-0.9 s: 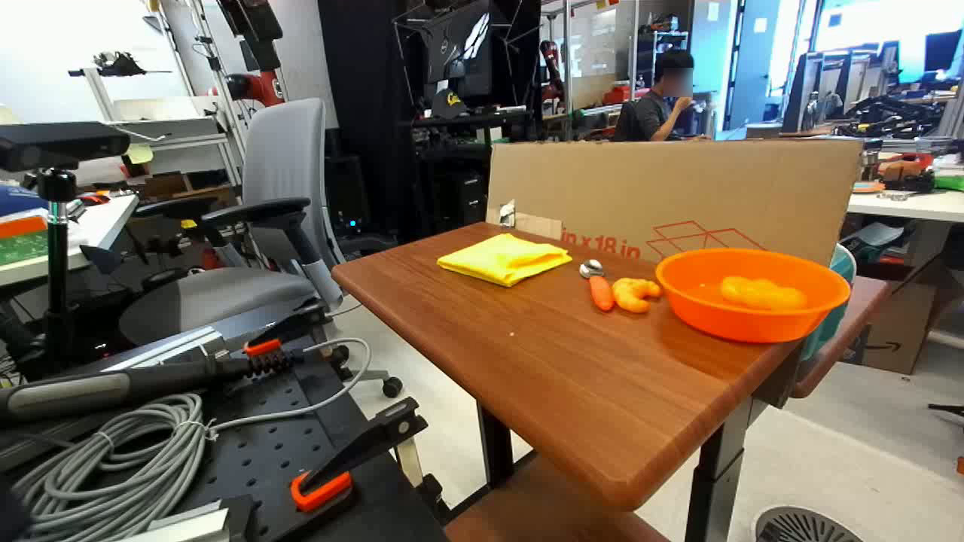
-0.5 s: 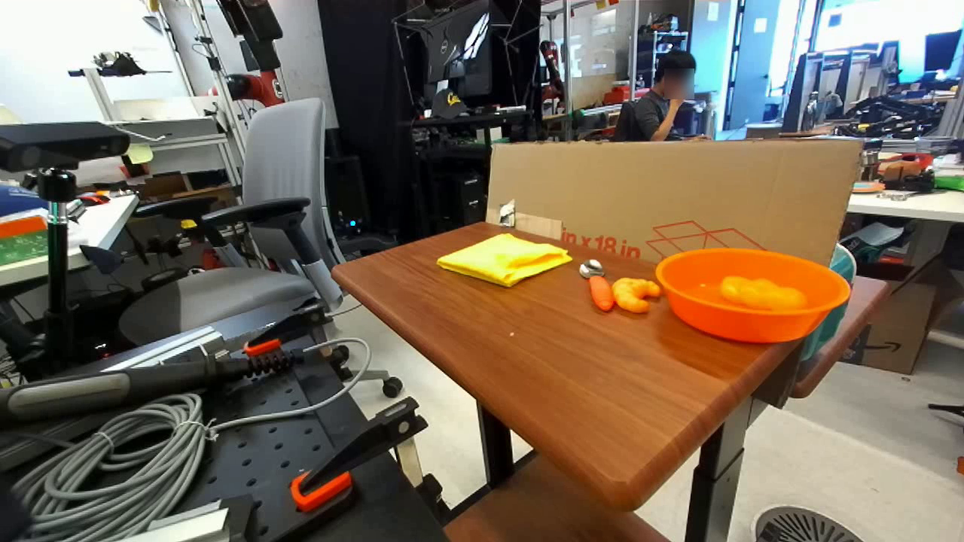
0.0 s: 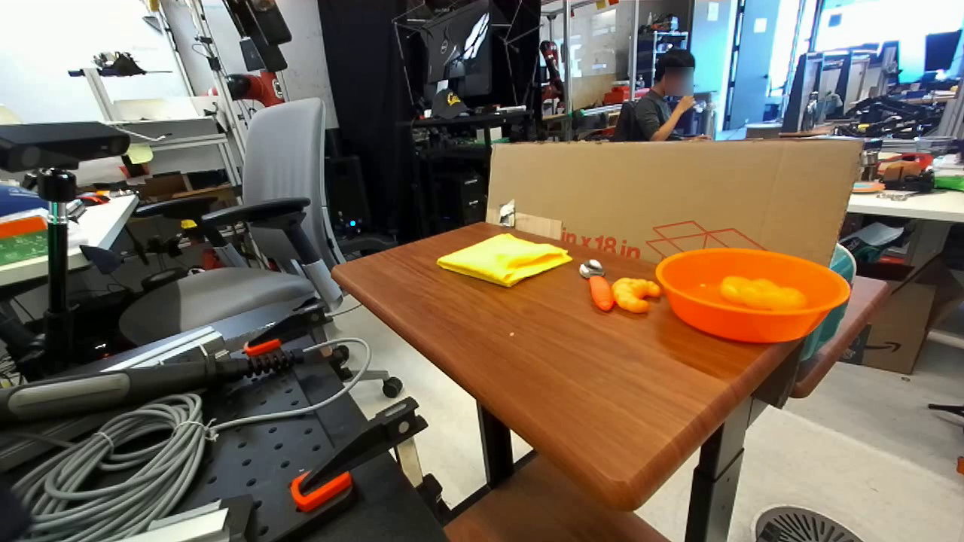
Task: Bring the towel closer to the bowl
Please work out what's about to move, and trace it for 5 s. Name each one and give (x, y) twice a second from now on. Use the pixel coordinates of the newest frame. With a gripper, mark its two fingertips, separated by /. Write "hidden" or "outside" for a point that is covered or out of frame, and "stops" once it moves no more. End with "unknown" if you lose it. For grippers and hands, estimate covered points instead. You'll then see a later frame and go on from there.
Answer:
yellow towel: (505, 259) (505, 259) (505, 259) (505, 259) (505, 259) (505, 259) (505, 259) (507, 260) (513, 263) (523, 268) (533, 273)
gripper: (283, 39)/(280, 66) (336, 84)/(322, 94) (387, 124)/(371, 117) (430, 152)/(416, 139) (458, 180)/(446, 164) (476, 208)/(469, 191) (491, 238)/(486, 222) (497, 267)/(493, 251) (506, 271)/(502, 255) (516, 283)/(512, 266) (521, 295)/(516, 277)

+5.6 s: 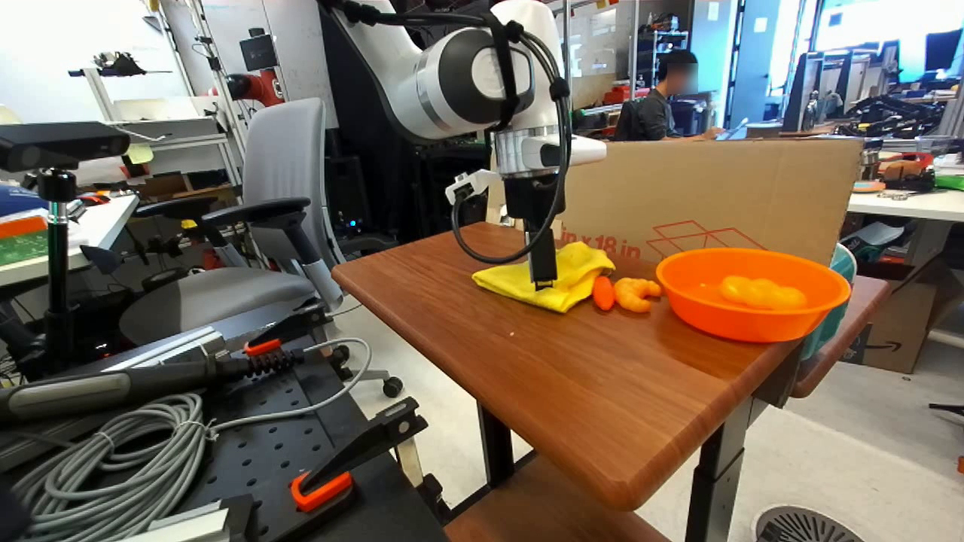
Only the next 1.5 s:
yellow towel: (545, 279) (557, 288) stops

